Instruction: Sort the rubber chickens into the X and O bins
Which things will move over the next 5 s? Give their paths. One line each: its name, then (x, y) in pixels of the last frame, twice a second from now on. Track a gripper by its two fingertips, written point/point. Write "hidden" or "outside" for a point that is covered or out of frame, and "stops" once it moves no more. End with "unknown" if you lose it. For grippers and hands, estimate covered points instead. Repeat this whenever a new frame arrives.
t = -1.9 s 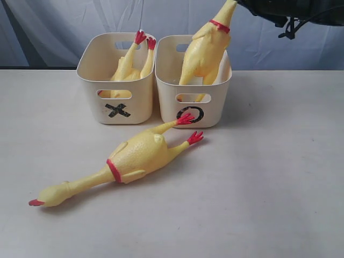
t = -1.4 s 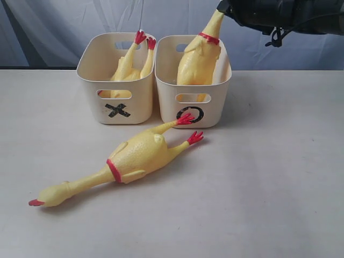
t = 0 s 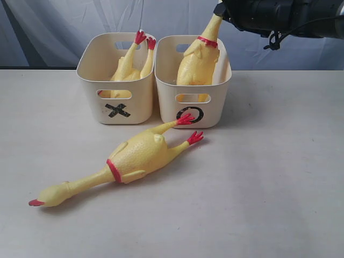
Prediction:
yellow rubber chicken: (128, 161) (128, 160) (127, 159) (127, 159) (127, 159) (127, 159) (127, 159) (127, 159) (127, 159) (125, 153) (117, 136)
robot's right gripper: (214, 10)/(220, 15) (205, 9)/(220, 20) (189, 16)/(204, 25) (166, 38)/(178, 40) (136, 87)/(144, 72) (109, 125)/(110, 101) (92, 150)/(92, 125) (83, 173)/(80, 149) (86, 185)/(83, 162) (90, 184)/(87, 167) (84, 175)/(83, 165)

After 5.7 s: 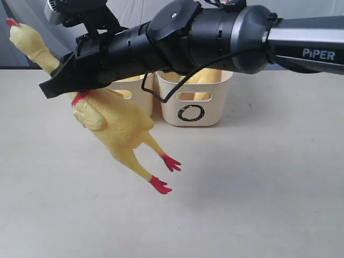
yellow rubber chicken: (105, 111) (149, 99) (224, 66) (267, 27) (269, 14) (255, 9) (234, 7) (220, 16) (208, 29) (196, 41) (191, 49)
robot's right gripper: (54, 75)/(64, 70) (104, 48)/(115, 44) outside outside outside outside outside outside outside outside (194, 5)/(199, 8)

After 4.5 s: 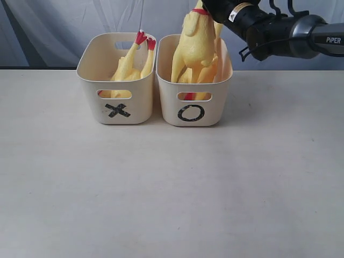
yellow rubber chicken: (196, 41) (191, 49) (188, 52) (177, 53) stops
robot's right gripper: outside (194, 5)/(199, 8) (190, 12)/(202, 17) (188, 17)/(201, 23) (189, 15)/(203, 21) (203, 7)/(203, 7) (220, 3)/(220, 3) (250, 20)/(250, 20) (296, 57)/(296, 57) (311, 49)/(311, 49) outside

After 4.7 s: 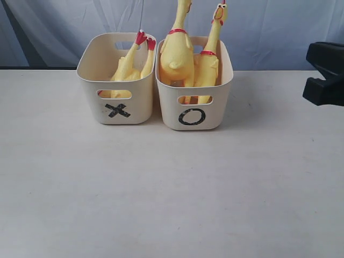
robot's right gripper: (311, 49)/(311, 49) outside outside outside outside outside outside outside outside stops

